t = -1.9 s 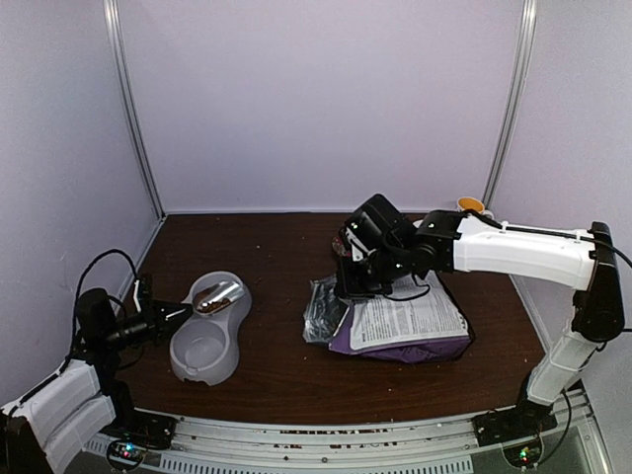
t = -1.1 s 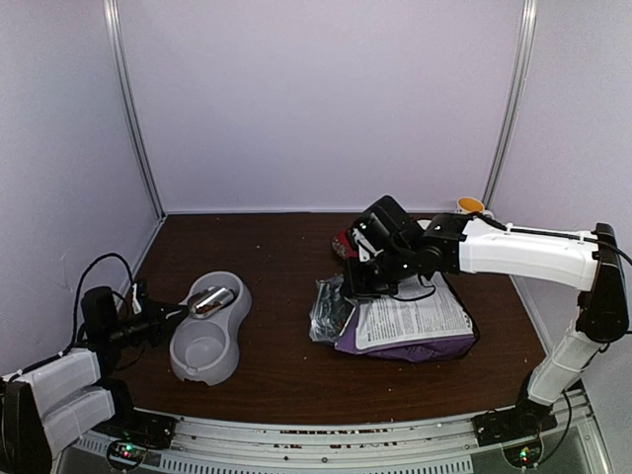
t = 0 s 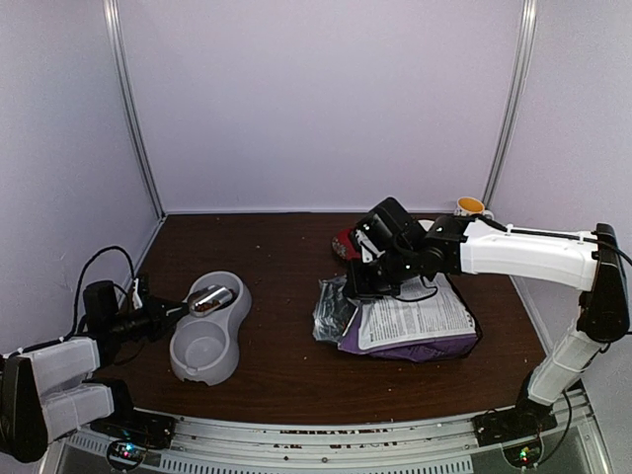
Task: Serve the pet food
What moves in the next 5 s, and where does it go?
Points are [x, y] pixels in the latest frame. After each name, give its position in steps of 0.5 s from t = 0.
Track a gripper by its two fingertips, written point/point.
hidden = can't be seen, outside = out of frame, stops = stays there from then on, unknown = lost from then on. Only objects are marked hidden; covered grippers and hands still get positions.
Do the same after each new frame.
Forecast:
metal scoop: [208, 300] [207, 296] [214, 294] [228, 287] [233, 275] [237, 264] [232, 253] [224, 262] [217, 284] [208, 296] [203, 306]
grey double pet bowl: [209, 330] [209, 330] [211, 331] [222, 323] [230, 312] [235, 300] [238, 295] stops
purple pet food bag: [399, 316] [399, 316] [401, 316] [406, 315] [409, 314] [409, 313] [410, 313] [411, 314] stops
robot's left gripper: [185, 309]/[186, 306] [185, 305]/[186, 303] [192, 301]/[193, 298] [210, 291]/[211, 289] [220, 272]/[221, 270] [223, 261]/[224, 258] [212, 253]/[212, 251] [203, 276]/[203, 274] [196, 293]/[197, 291] [189, 309]/[191, 306] [184, 312]/[186, 310]
robot's right gripper: [346, 292]/[346, 292] [345, 293]/[346, 293] [347, 293]/[347, 293] [355, 293]/[355, 293] [358, 290]/[358, 290] [359, 289]/[359, 289] [359, 289]/[359, 289] [361, 290]/[361, 290] [360, 292]/[360, 292] stops

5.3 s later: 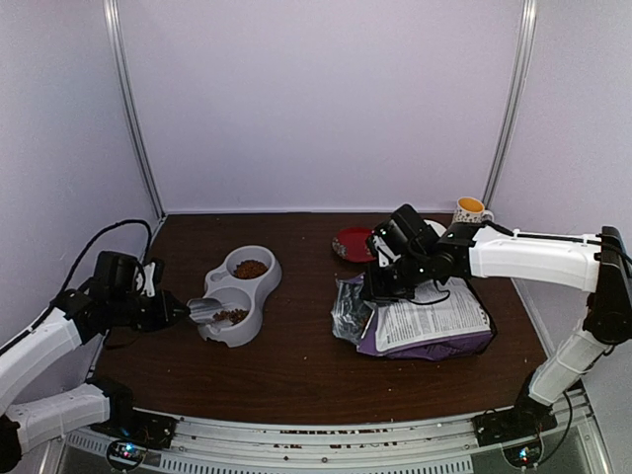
metal scoop: [203, 310] [201, 309] [210, 300] [240, 311] [276, 328] hidden hidden hidden hidden hidden hidden
purple pet food bag: [415, 317] [415, 317] [410, 319] [383, 320] [369, 319] [363, 316] [363, 316] [367, 318] [371, 319] [373, 319] [377, 320]
robot's left gripper: [185, 312]/[189, 311] [184, 310]/[187, 309] [186, 296]/[190, 297] [218, 309]/[220, 310] [253, 325]/[255, 326] [288, 328]/[291, 329] [315, 330]/[318, 330] [323, 329]/[326, 329] [327, 328]/[328, 327] [325, 330]/[326, 329] [319, 330]/[320, 329]
robot's right gripper: [361, 297]/[361, 297] [361, 298]/[361, 298] [356, 303]/[356, 303] [321, 306]/[321, 306] [302, 303]/[303, 303] [297, 300]/[298, 300] [300, 301]/[300, 301] [303, 303]/[303, 303] [306, 302]/[307, 302] [310, 299]/[310, 299] [316, 298]/[316, 298]

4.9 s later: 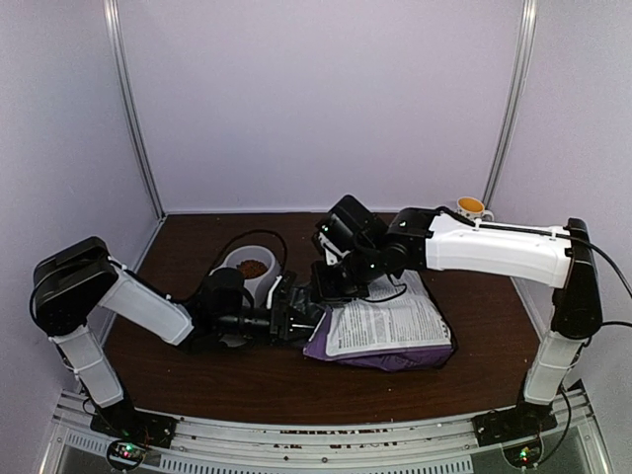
metal scoop: hidden [333, 328] [328, 327] [323, 327] [321, 328] [323, 331] [324, 330] [325, 333] [323, 323] [312, 313] [299, 308]
purple pet food bag: [375, 320] [385, 322] [390, 322] [394, 323] stops
robot's left gripper: [320, 330]/[321, 329] [310, 329]/[311, 328] [299, 328]/[300, 327] [292, 325]/[293, 324] [302, 324]/[304, 323] [301, 328]/[303, 327] [299, 328]/[301, 327] [300, 331]/[303, 330] [294, 322]/[296, 321] [282, 314]/[283, 313] [270, 310]/[271, 309]
robot's right gripper: [314, 298]/[314, 298] [328, 302]/[328, 302] [338, 306]/[338, 306] [342, 305]/[342, 305] stops

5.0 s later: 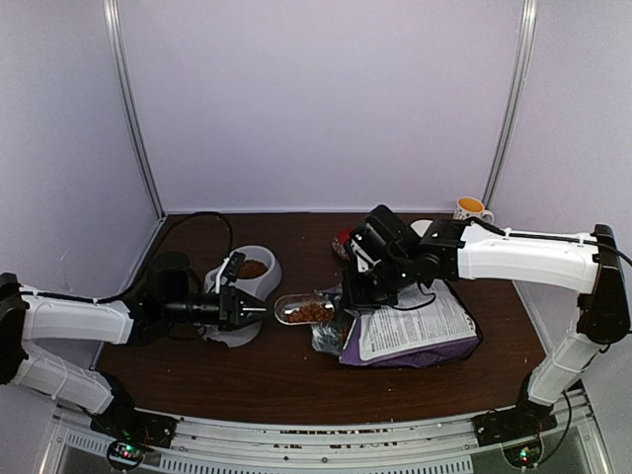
metal scoop: [301, 309] [269, 293] [236, 288] [220, 291] [211, 294] [209, 301] [208, 304] [206, 305] [203, 304] [202, 305] [198, 305]
robot's left gripper: [271, 311]/[272, 310] [239, 298]/[240, 296] [208, 295]/[209, 293] [194, 299]/[195, 297] [188, 305]/[189, 303] [185, 307]/[187, 305] [186, 308]/[188, 306] [183, 309]/[186, 307] stops

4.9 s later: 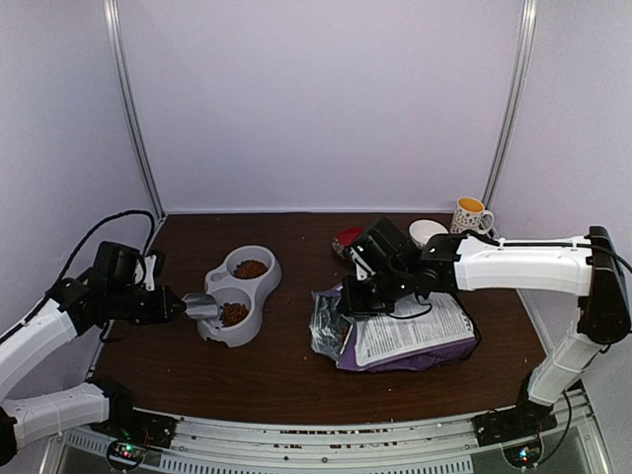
metal scoop: [199, 306] [194, 300] [224, 296] [259, 308] [289, 322] hidden hidden [331, 326] [323, 327] [316, 328] [306, 325]
robot's left gripper: [181, 307]/[184, 307] [177, 301]/[181, 301] [197, 295]/[200, 295] [237, 309]/[239, 309] [264, 316]/[266, 316] [299, 332]/[301, 332] [322, 334]/[325, 334] [309, 326]/[311, 326] [295, 330]/[297, 329] [290, 326]/[292, 326] [282, 325]/[284, 324]
robot's right gripper: [340, 309]/[340, 309] [348, 312]/[348, 312] [349, 311]/[349, 311] [335, 308]/[335, 308] [322, 309]/[323, 309] [322, 309]/[322, 309] [322, 309]/[322, 309] [322, 310]/[322, 310] [323, 309]/[323, 309] stops

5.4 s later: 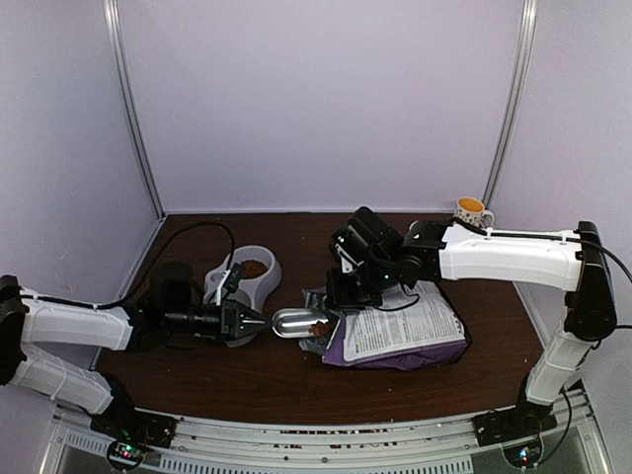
metal scoop: [298, 323] [292, 311] [287, 295] [285, 279] [258, 261] [220, 270] [206, 276] [197, 284] [196, 291] stops
purple pet food bag: [387, 323] [391, 322] [395, 320] [398, 320] [400, 320] [400, 320] [400, 321] [400, 322] [400, 322] stops
robot's left gripper: [269, 323]/[271, 323] [263, 322]/[264, 321] [252, 307]/[252, 306] [252, 285]/[251, 283] [233, 273]/[232, 271] [196, 279]/[197, 277] [178, 285]/[179, 282] [173, 292]/[174, 290] [174, 295]/[177, 294] [179, 297]/[183, 296] [175, 292]/[179, 292]
robot's right gripper: [328, 304]/[328, 304] [328, 304]/[328, 304] [342, 297]/[342, 297] [344, 298]/[344, 298] [346, 300]/[346, 300] [346, 300]/[346, 300] [345, 301]/[345, 301] [346, 302]/[346, 302] [346, 303]/[346, 303] [348, 303]/[348, 303] [352, 305]/[352, 305]

